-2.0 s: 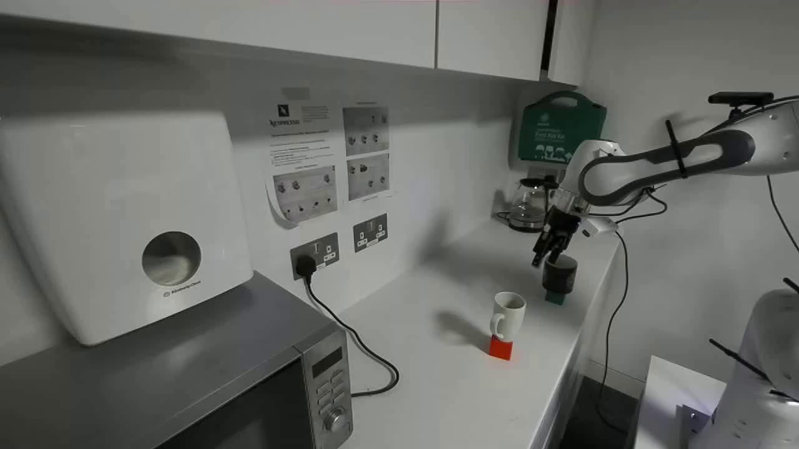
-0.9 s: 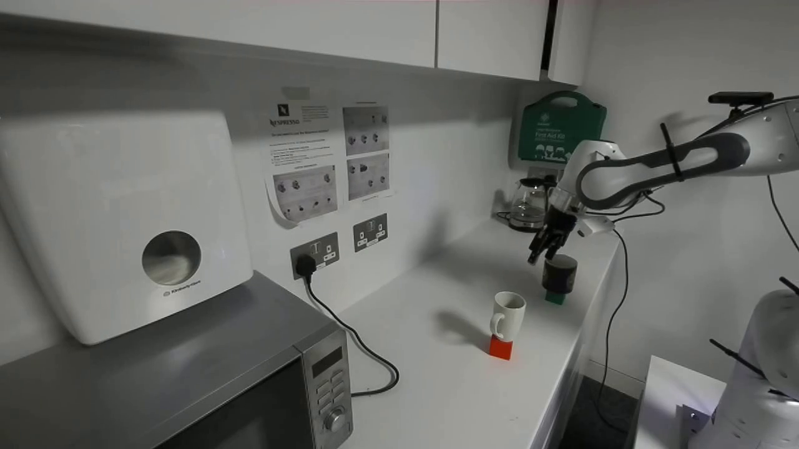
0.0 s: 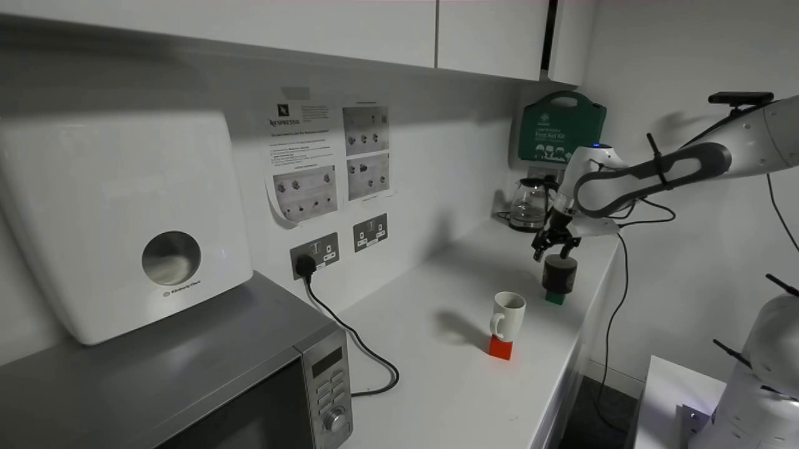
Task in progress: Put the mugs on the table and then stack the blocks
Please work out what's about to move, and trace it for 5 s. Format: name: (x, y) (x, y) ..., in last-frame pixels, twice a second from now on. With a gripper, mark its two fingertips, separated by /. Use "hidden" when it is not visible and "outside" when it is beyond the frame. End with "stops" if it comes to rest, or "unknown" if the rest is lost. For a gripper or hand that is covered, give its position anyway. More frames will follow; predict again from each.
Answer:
black mug: (559, 274) (559, 274) (559, 274) (554, 272) (549, 270) (546, 270) (545, 271) (538, 267) (522, 261) (505, 254) (499, 258)
gripper: (561, 257)/(537, 260) (565, 263)/(540, 267) (553, 264)/(531, 270) (545, 265)/(527, 272) (539, 268)/(528, 272) (535, 271)/(532, 272) (534, 272)/(532, 272) (529, 267)/(527, 268) (513, 260)/(511, 261) (496, 254)/(495, 255) (489, 257)/(487, 257)

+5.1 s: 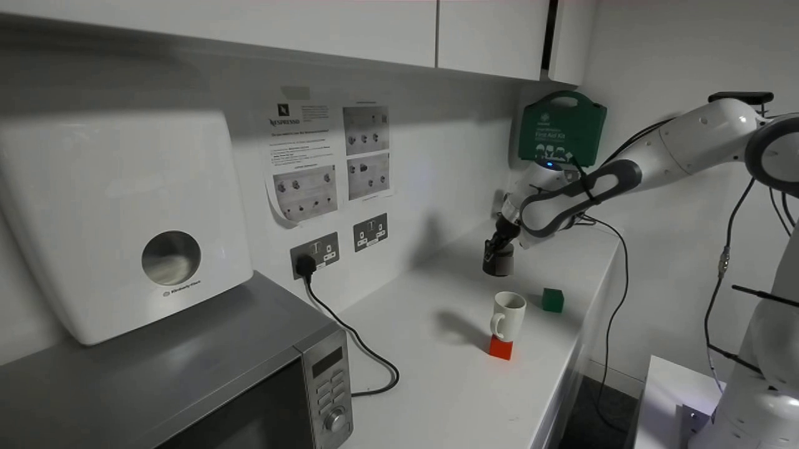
gripper: (489, 258)/(487, 259) (489, 270)/(487, 270) (487, 273)/(485, 273) (490, 267)/(480, 271) (501, 258)/(484, 264) (516, 252)/(499, 258) (531, 248)/(516, 257) (535, 257)/(526, 273) (529, 267)/(526, 289) (522, 271)/(524, 293) (508, 269)/(510, 290)

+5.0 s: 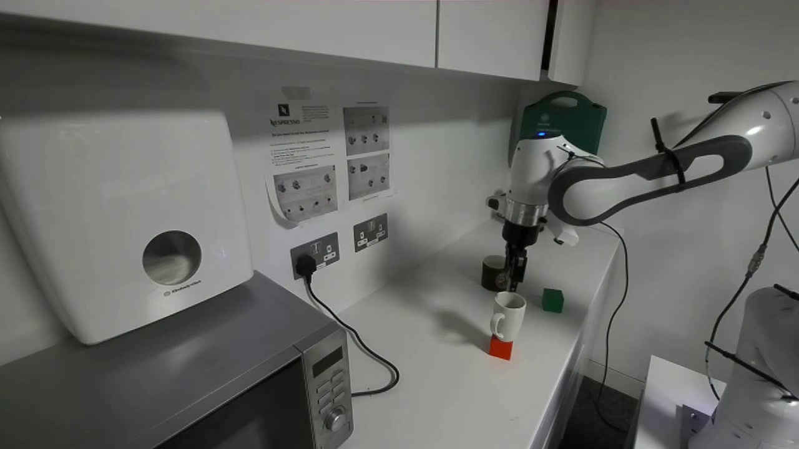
gripper: (508, 269)/(510, 290) (500, 270)/(502, 289) (500, 272)/(501, 290) (506, 275)/(511, 294) (504, 275)/(510, 293) (500, 278)/(506, 296) (499, 281)/(504, 300) (504, 286)/(510, 304) (505, 288)/(512, 305) (504, 292)/(511, 309) (504, 303)/(508, 314)

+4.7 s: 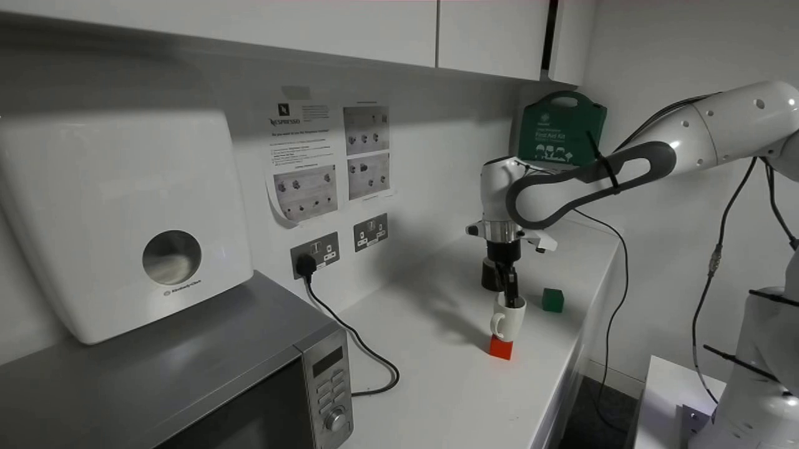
white mug: (507, 317) (508, 319) (494, 304) (479, 287) (464, 271) (459, 268) (456, 270) (458, 276) (459, 283) stops
gripper: (503, 294)/(510, 310) (504, 308)/(507, 314) (504, 306)/(505, 308) (496, 285)/(496, 286) (470, 265)/(469, 265) (459, 265)/(457, 265) (469, 262)/(467, 263) (471, 269)/(470, 270) (471, 279)/(469, 280) (469, 279)/(467, 280) (472, 272)/(460, 278)

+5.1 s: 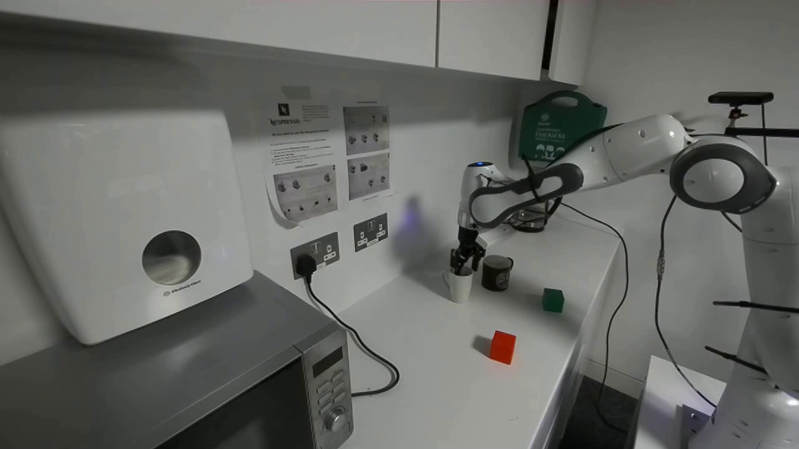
gripper: (474, 270)/(459, 278) (478, 255)/(460, 262) (504, 247)/(488, 253) (533, 264)/(518, 269) (553, 272)/(540, 278) (561, 271)/(555, 280) (557, 280)/(555, 290) (551, 286)/(550, 296) stops

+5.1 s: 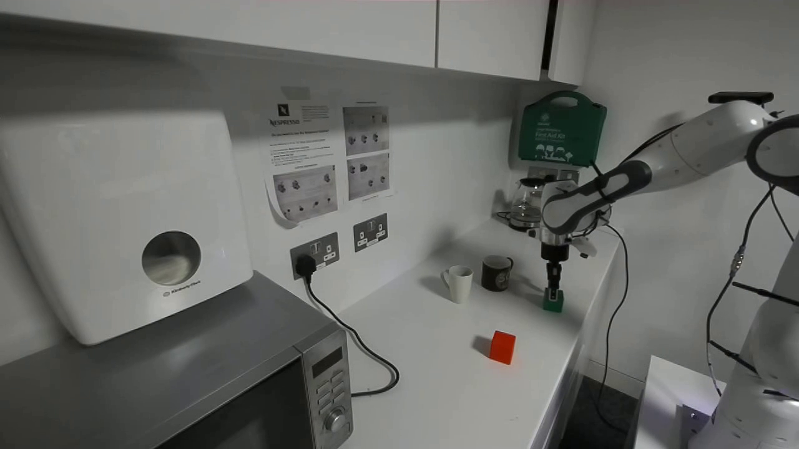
green block: (552, 301) (552, 301) (552, 299) (545, 291) (536, 282) (526, 277) (516, 283) (507, 288) (504, 295) (504, 303) (503, 317)
gripper: (553, 289)/(553, 300) (552, 289)/(553, 300) (551, 294)/(552, 301) (548, 289)/(547, 295) (538, 277)/(534, 283) (526, 272)/(521, 278) (518, 277)/(509, 282) (511, 285)/(498, 289) (509, 292)/(492, 294) (510, 300)/(493, 303) (510, 313)/(492, 317)

